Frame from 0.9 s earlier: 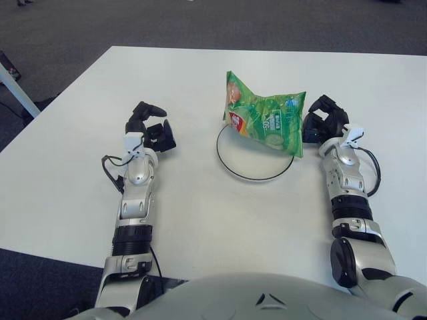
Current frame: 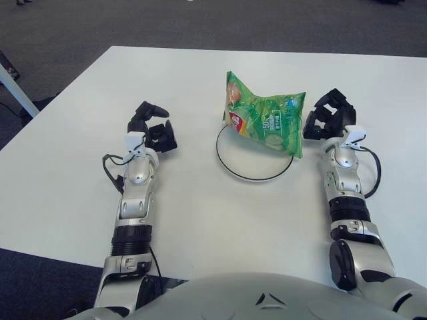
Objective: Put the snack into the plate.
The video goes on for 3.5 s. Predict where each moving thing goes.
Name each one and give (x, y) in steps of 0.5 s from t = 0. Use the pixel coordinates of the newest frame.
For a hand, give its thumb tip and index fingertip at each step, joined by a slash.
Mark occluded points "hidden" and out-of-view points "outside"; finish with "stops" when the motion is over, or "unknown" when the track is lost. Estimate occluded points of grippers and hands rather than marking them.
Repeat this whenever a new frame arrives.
left robot hand: (168, 121)/(168, 115) (168, 121)/(169, 115) (172, 123)/(173, 117) (175, 123)/(177, 118) (173, 110)/(176, 105) (176, 104)/(179, 99) (179, 97)/(182, 93) (181, 92)/(185, 88)

